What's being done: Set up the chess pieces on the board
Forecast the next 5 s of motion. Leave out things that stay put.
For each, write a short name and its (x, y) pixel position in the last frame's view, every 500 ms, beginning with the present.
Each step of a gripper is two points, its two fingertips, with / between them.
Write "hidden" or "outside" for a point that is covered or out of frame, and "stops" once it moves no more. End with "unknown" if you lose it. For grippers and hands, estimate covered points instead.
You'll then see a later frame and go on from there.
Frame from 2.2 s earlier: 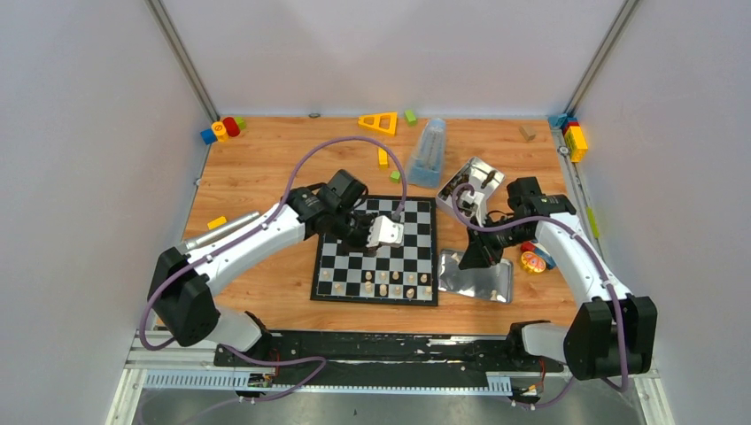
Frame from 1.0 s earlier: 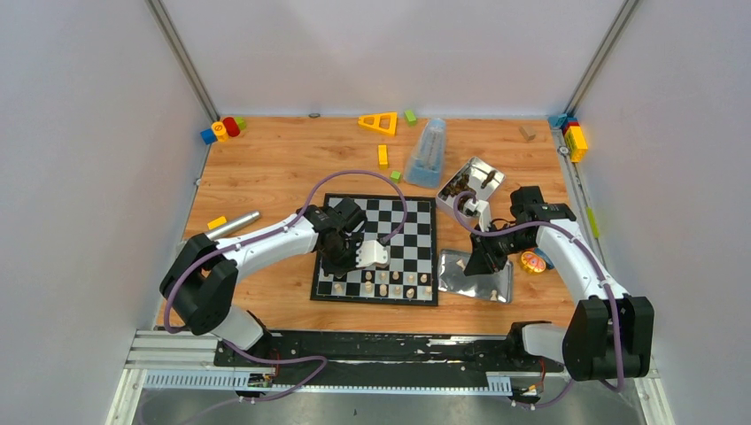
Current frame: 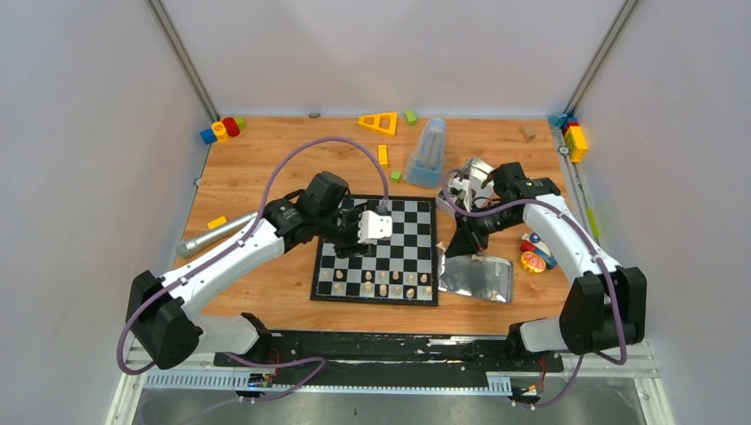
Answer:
light wooden bishop: (441, 247) (423, 247) (423, 247) (422, 248) (422, 247) (415, 226) (414, 208) (419, 206) (419, 205) (415, 212) (389, 241)
robot's left gripper: (371, 229)/(370, 253) (418, 233)/(409, 258) (423, 241)/(415, 258) (424, 245)/(422, 250) (424, 244)/(422, 249) (411, 222)/(411, 226) (410, 204)/(412, 208) (415, 201)/(416, 204) (416, 200)/(417, 203) (402, 193)/(410, 211) (321, 166)/(342, 184)
robot's right gripper: (446, 255)/(446, 253) (425, 254)/(425, 252) (424, 255)/(424, 253) (424, 255)/(424, 253) (424, 254)/(424, 252) (433, 227)/(436, 218) (425, 206)/(428, 199) (422, 204)/(424, 200) (420, 206)/(421, 204) (425, 210)/(426, 208) (411, 248)/(412, 245)

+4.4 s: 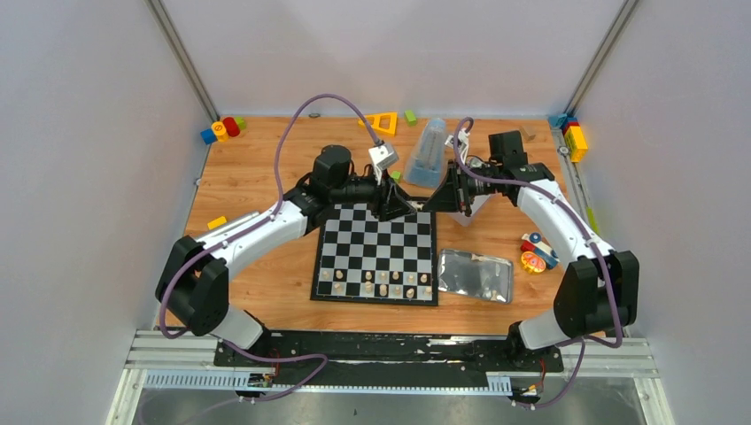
light wooden bishop: (419, 208) (393, 237) (377, 255) hidden (352, 289) stops
robot's left gripper: (408, 196)/(415, 210) (334, 166)/(352, 186) (276, 168)/(302, 177) (266, 169)/(292, 176) (267, 168)/(293, 176) (269, 170)/(295, 178) (270, 171)/(296, 179) (270, 171)/(296, 179) (275, 170)/(299, 180) (290, 175)/(308, 188) (290, 176)/(308, 191)
robot's right gripper: (423, 207)/(424, 206) (416, 244)/(417, 241) (367, 264)/(367, 260) (359, 281)/(358, 277) (362, 282)/(361, 278) (360, 284)/(358, 280) (359, 285)/(357, 281) (350, 286)/(346, 272) (379, 271)/(378, 255) (466, 268)/(474, 259) (477, 268)/(484, 261)

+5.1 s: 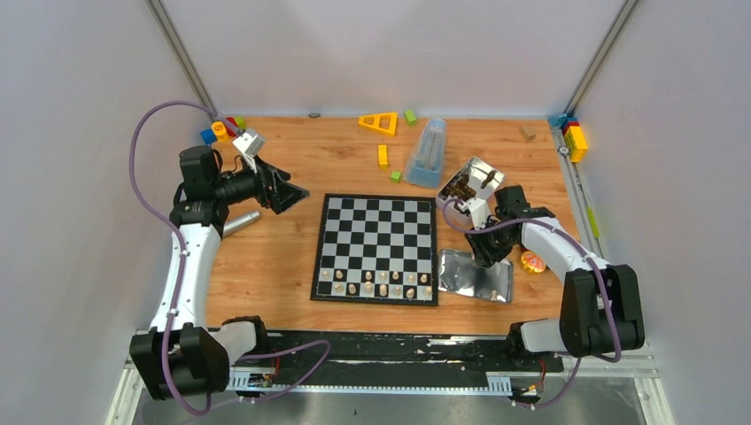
light wooden rook: hidden hidden (476, 257) (476, 257) (463, 246) (426, 231) (410, 236) (411, 236) (413, 230) (411, 203) (412, 189)
robot's left gripper: (290, 176)/(308, 191) (291, 176)/(308, 192) (292, 176)/(308, 192) (292, 176)/(308, 192) (313, 181)/(325, 202) (386, 200)/(384, 229) (412, 220)/(404, 243) (416, 231)/(410, 245) (413, 234)/(413, 234) (407, 196)/(407, 196) (412, 190)/(412, 190)
robot's right gripper: (477, 264)/(485, 258) (477, 262)/(484, 255) (476, 264)/(481, 259) (475, 264)/(479, 260) (469, 257)/(470, 255) (429, 236)/(430, 234) (416, 241)/(415, 239) (415, 241)/(415, 239) (417, 237)/(417, 234) (421, 195)/(426, 184) (416, 188)/(420, 182)

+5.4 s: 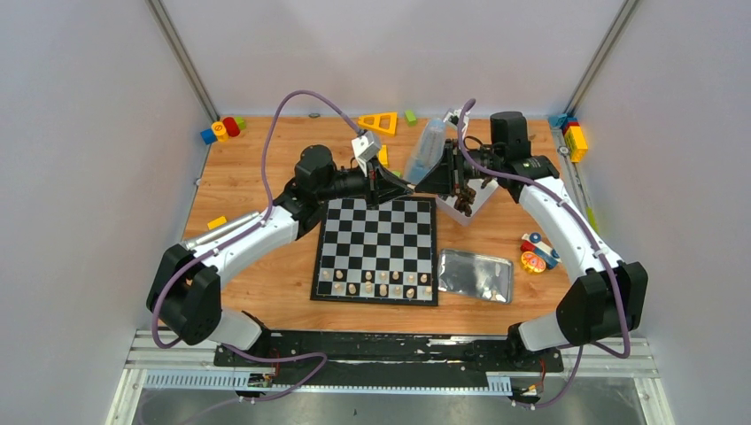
light wooden rook: (412, 188) (406, 199) (378, 229) hidden hidden hidden hidden hidden hidden hidden hidden
robot's left gripper: (413, 189)/(413, 189) (403, 181)/(412, 203) (317, 154)/(340, 172) (255, 165)/(284, 170) (244, 167)/(275, 171) stops
robot's right gripper: (416, 188)/(417, 185) (419, 189)/(420, 187) (396, 222)/(397, 219) (336, 259)/(336, 255) (326, 280)/(325, 276) (326, 282)/(325, 278) (327, 285)/(326, 281) (326, 285)/(325, 281) (326, 286)/(324, 281) (326, 288)/(322, 277) (328, 279)/(325, 262)

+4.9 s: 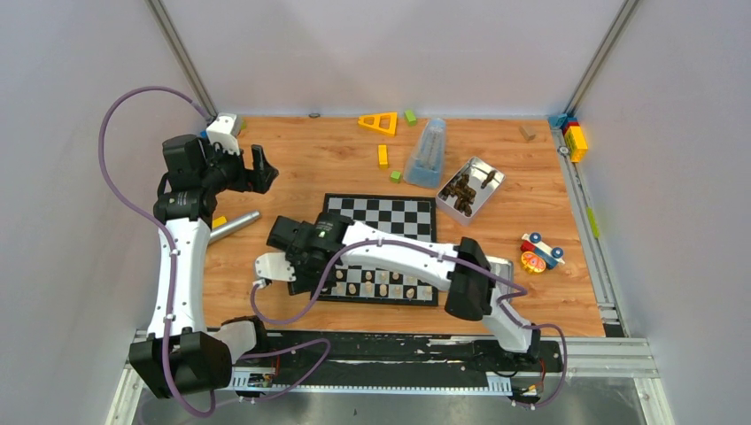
light wooden pawn: hidden (494, 295) (494, 295) (494, 295) (494, 295) (494, 295) (490, 281) hidden hidden (359, 250) hidden
robot's left gripper: (245, 164)/(276, 170) (264, 171)/(290, 184) (270, 177)/(295, 194) (272, 180)/(296, 197) (272, 180)/(296, 197) (272, 180)/(296, 197) (272, 180)/(296, 197) (271, 177)/(295, 195) (274, 173)/(297, 192) (278, 179)/(300, 200) (278, 180)/(299, 202)
robot's right gripper: (325, 281)/(322, 265) (410, 248)/(414, 233) (480, 284)/(490, 278) (486, 291)/(496, 287) (490, 295)/(498, 291) (493, 294)/(496, 293) (491, 279)/(494, 278) (452, 250)/(454, 247) (383, 232)/(384, 228) (358, 250)/(358, 246) (352, 265)/(352, 261)

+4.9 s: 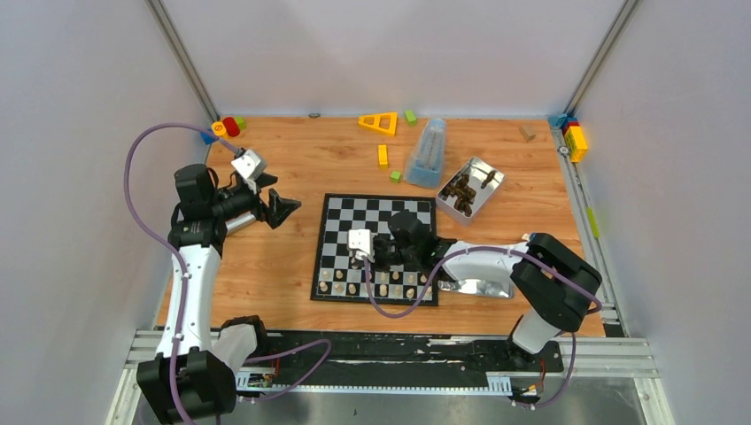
robot's left gripper: (278, 179)/(299, 202) (278, 179)/(299, 201) (278, 179)/(299, 201) (278, 179)/(299, 202) (278, 179)/(299, 202) (277, 179)/(299, 201) (273, 177)/(296, 198) (250, 172)/(281, 188) (240, 169)/(273, 183) (234, 180)/(270, 191) (229, 187)/(266, 196)
robot's right gripper: (353, 264)/(353, 260) (351, 271)/(351, 267) (352, 273)/(352, 270) (352, 275)/(352, 269) (352, 275)/(352, 265) (353, 272)/(353, 260) (365, 243)/(367, 227) (428, 182)/(441, 167) (481, 170)/(514, 158) (488, 197)/(522, 191) (489, 199)/(524, 191)

